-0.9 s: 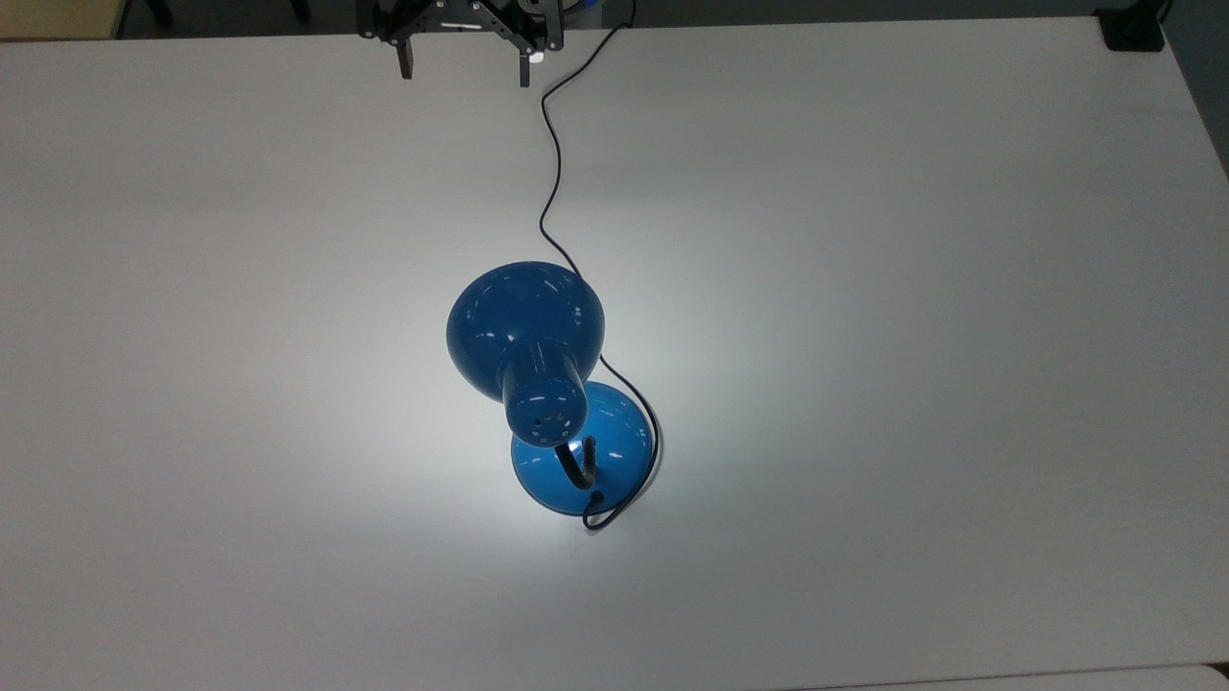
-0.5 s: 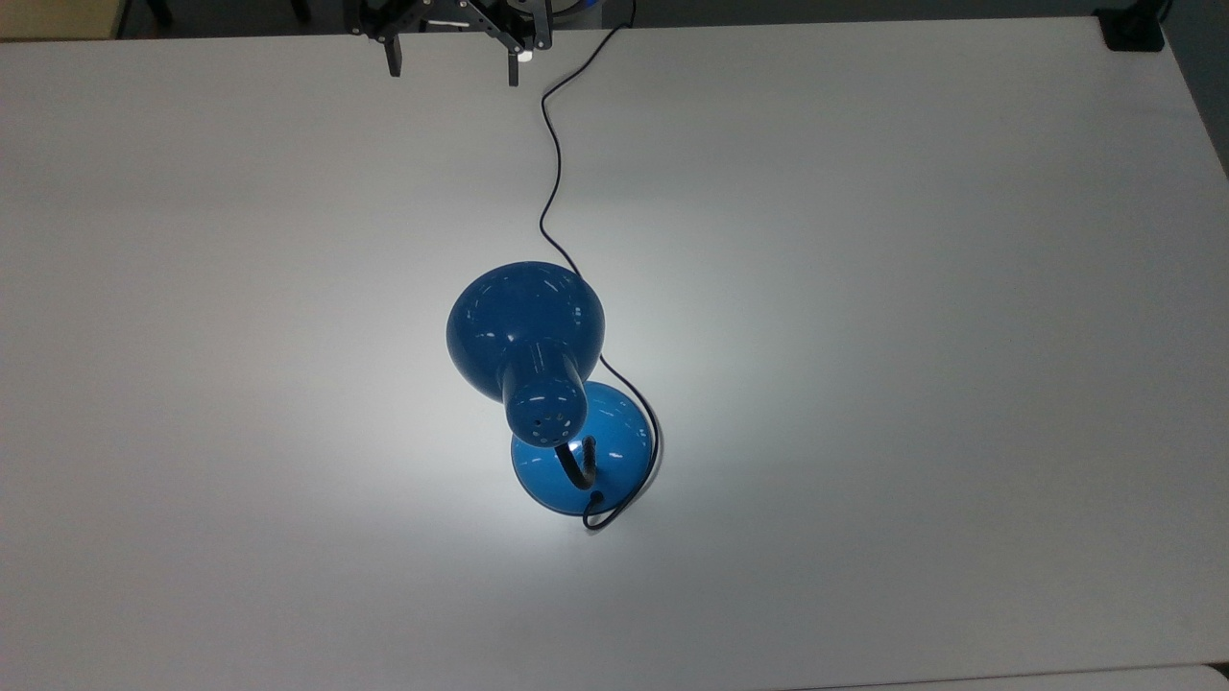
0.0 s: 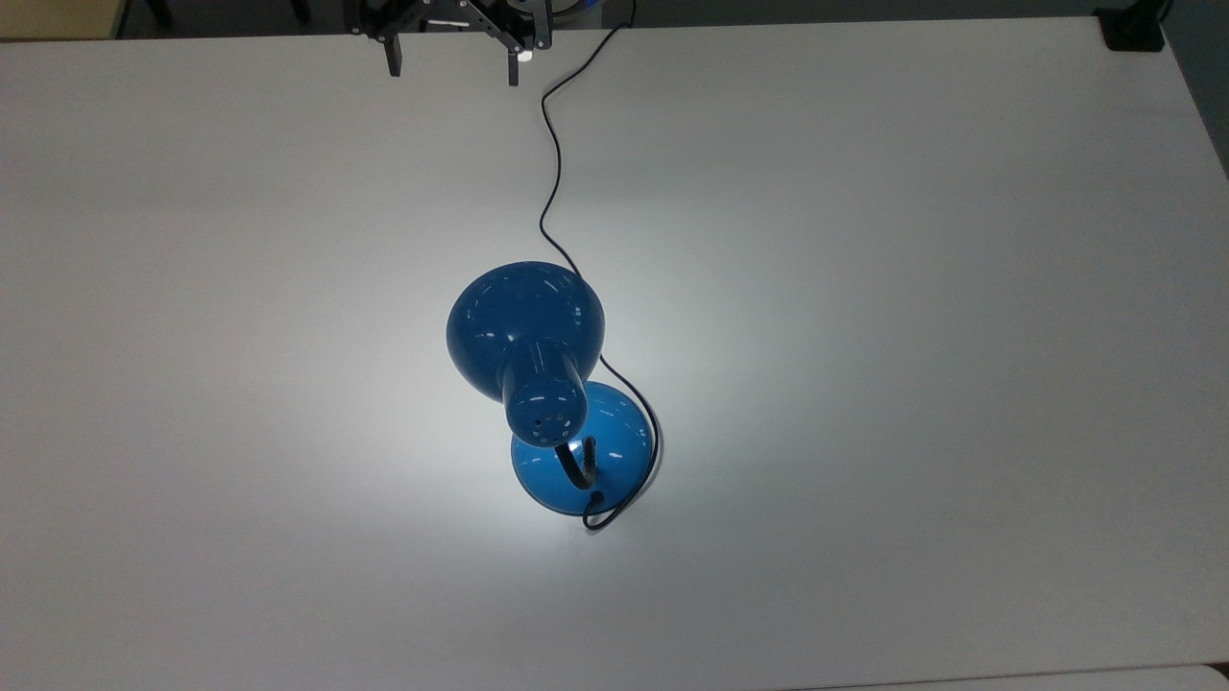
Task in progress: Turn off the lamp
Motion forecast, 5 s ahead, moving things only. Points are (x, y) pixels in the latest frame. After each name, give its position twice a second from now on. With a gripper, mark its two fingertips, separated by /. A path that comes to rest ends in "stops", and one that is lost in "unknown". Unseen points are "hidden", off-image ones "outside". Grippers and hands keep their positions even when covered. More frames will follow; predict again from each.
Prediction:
black robot gripper: (396, 75)/(513, 84) (396, 75)/(512, 85) (413, 84)/(486, 91) (448, 98)/(459, 100) (467, 139)/(479, 140) (512, 245)/(522, 245) (540, 321)/(550, 321) (552, 365)/(562, 365) (557, 388)/(566, 388) (555, 389)/(565, 389) (549, 358)/(558, 358)

